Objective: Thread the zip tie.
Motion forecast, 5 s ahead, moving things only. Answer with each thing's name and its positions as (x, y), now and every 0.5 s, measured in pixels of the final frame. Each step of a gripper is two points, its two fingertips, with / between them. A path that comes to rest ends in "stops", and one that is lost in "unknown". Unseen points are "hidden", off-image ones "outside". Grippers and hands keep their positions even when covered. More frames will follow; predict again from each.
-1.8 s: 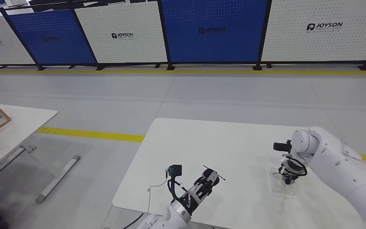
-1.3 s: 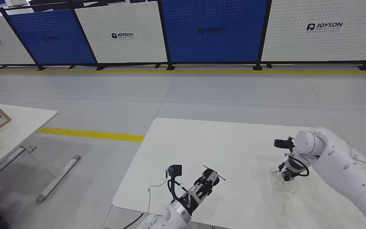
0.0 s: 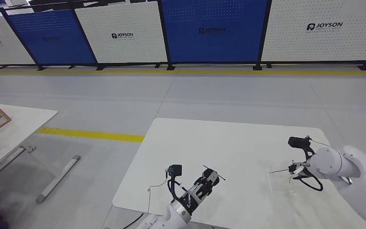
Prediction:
black zip tie: (214, 173) (214, 173) (214, 173) (214, 173) (215, 171) (219, 167) (218, 163) (209, 158) stops
black zip tie: (291, 171) (285, 167) (281, 166) (272, 164) (272, 164) (272, 164) (272, 164) (272, 164) (266, 171) (272, 170) (271, 170)
robot's left gripper: (217, 170)/(217, 170) (217, 170)/(217, 170) (217, 170)/(217, 170) (217, 170)/(217, 170) (217, 166)/(217, 166) (226, 163)/(226, 163) (221, 160)/(222, 159) (211, 156)/(212, 156) stops
robot's right gripper: (290, 172)/(290, 172) (282, 166)/(282, 166) (279, 165)/(279, 165) (270, 162)/(270, 162) (270, 162)/(270, 162) (270, 162)/(270, 162) (270, 162)/(270, 162) (270, 162)/(270, 162) (264, 167)/(264, 167) (270, 163)/(270, 163) (269, 167)/(269, 167)

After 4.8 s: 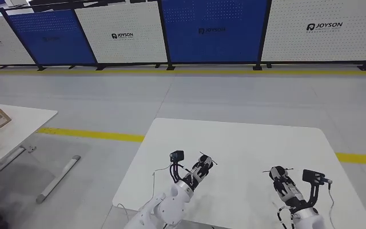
black zip tie: (275, 170) (266, 169) (257, 169) (250, 169) (241, 170) (235, 166) (235, 165) (233, 165) (232, 164) stops
robot's right gripper: (272, 166)/(272, 167) (269, 167)/(269, 167) (255, 164)/(255, 164) (248, 165)/(248, 165) (239, 168)/(239, 168) (234, 162)/(234, 162) (232, 161)/(232, 161) (229, 162)/(229, 162) (227, 160)/(227, 161) stops

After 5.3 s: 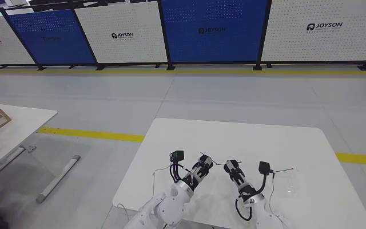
robot's left gripper: (211, 156)/(212, 156) (211, 156)/(212, 156) (211, 156)/(212, 156) (211, 156)/(212, 156) (211, 156)/(212, 156) (211, 156)/(212, 156) (216, 157)/(216, 157) (217, 155)/(217, 155) (217, 156)/(217, 156) (215, 158)/(218, 156) (218, 161)/(221, 159)

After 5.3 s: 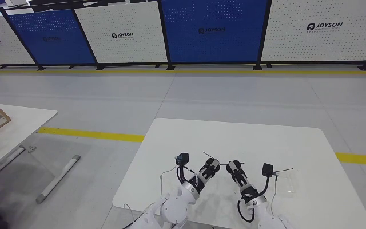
black zip tie: (232, 164) (232, 164) (230, 164) (229, 164) (228, 164) (227, 165) (227, 165) (227, 165) (225, 166) (224, 163) (222, 158)
robot's left gripper: (218, 159)/(219, 158) (217, 158)/(218, 158) (218, 159)/(219, 159) (218, 159)/(218, 159) (213, 163)/(222, 158) (216, 159)/(217, 159) (218, 160)/(218, 160) (214, 159)/(218, 157) (217, 160)/(217, 160) (213, 156)/(213, 156) (207, 151)/(208, 151)
robot's right gripper: (229, 160)/(229, 161) (229, 160)/(229, 161) (228, 161)/(228, 161) (225, 161)/(225, 161) (226, 161)/(226, 161) (225, 161)/(225, 161) (224, 161)/(224, 161) (224, 162)/(224, 162) (224, 162)/(224, 162) (222, 160)/(225, 164) (227, 162)/(232, 169)

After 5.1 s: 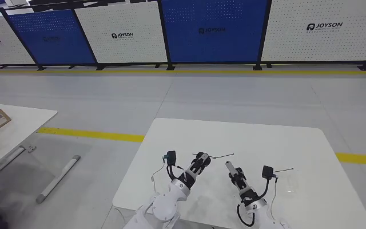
black zip tie: (204, 156) (201, 153) (200, 152) (203, 155) (205, 157) (207, 159) stops
black zip tie: (222, 157) (217, 151) (216, 150) (219, 153) (222, 156) (225, 158) (226, 161) (224, 162) (221, 162) (220, 162) (216, 163)
robot's left gripper: (207, 151)/(207, 151) (203, 148)/(203, 148) (202, 147)/(202, 147) (206, 149)/(206, 149) (207, 151)/(207, 151) (210, 155)/(210, 155) (211, 156)/(211, 156) (213, 158)/(213, 158) (213, 158)/(213, 158) (213, 156)/(213, 156) (211, 155)/(211, 155)
robot's right gripper: (227, 162)/(233, 169) (218, 166)/(238, 168) (213, 171)/(237, 168) (211, 170)/(234, 167) (211, 166)/(225, 164) (213, 164)/(223, 162) (214, 163)/(223, 161) (214, 162)/(222, 161) (218, 162)/(218, 162) (216, 163)/(216, 163) (215, 163)/(215, 163)

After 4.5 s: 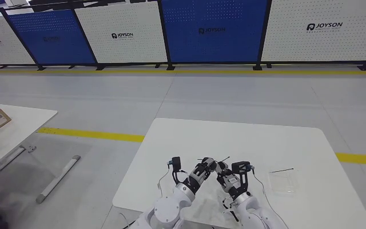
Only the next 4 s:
black zip tie: (209, 160) (207, 160) (206, 160) (205, 161) (203, 159) (197, 153) (191, 152) (184, 152) (180, 151)
black zip tie: (220, 162) (216, 163) (213, 164) (212, 164) (210, 162) (204, 159) (198, 158) (191, 157) (188, 157)
robot's left gripper: (213, 156)/(213, 156) (211, 155)/(211, 155) (210, 156)/(210, 156) (209, 157)/(209, 157) (209, 157)/(209, 157) (196, 147)/(196, 147) (184, 144)/(184, 144) (181, 145)/(181, 145) (182, 147)/(181, 147)
robot's right gripper: (216, 163)/(216, 163) (215, 163)/(215, 163) (215, 164)/(215, 163) (215, 163)/(216, 163) (215, 163)/(215, 163) (216, 167)/(234, 163) (229, 167)/(247, 165) (263, 156)/(270, 161) (296, 151)/(289, 165)

